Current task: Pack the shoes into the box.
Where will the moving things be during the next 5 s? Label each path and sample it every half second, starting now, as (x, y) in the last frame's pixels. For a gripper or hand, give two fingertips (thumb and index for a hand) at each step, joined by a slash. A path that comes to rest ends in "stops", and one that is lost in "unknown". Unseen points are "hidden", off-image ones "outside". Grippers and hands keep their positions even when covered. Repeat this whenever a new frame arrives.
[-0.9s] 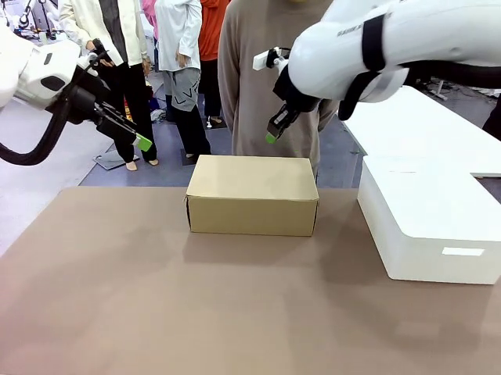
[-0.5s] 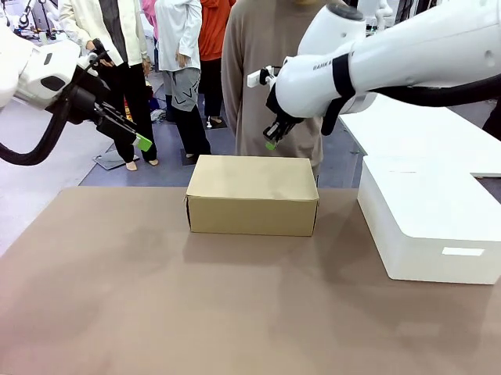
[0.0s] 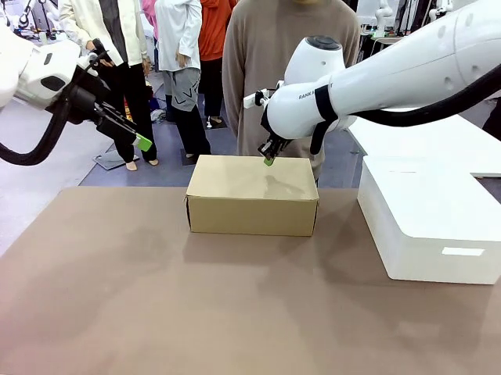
brown cardboard shoe box: (252, 195) (252, 195) (252, 195) (252, 195) (252, 195) (252, 195) (252, 195) (252, 195) (257, 186) (287, 148) (366, 73)
human hand on the left: outside outside outside outside outside outside outside outside (193, 148)/(182, 172) (229, 118)/(222, 146) (304, 63)/(323, 84)
human hand on the right: outside outside outside outside outside outside (312, 174)/(315, 184) (318, 169)/(322, 186) (319, 155)/(327, 178) (311, 135)/(326, 160) outside
robot's right gripper: (270, 163)/(270, 163) (271, 171)/(271, 171) (271, 158)/(271, 158) (274, 153)/(274, 153) (276, 155)/(276, 155) (285, 145)/(284, 145) (325, 168)/(321, 173) (365, 195)/(348, 215) (372, 197)/(348, 225) stops

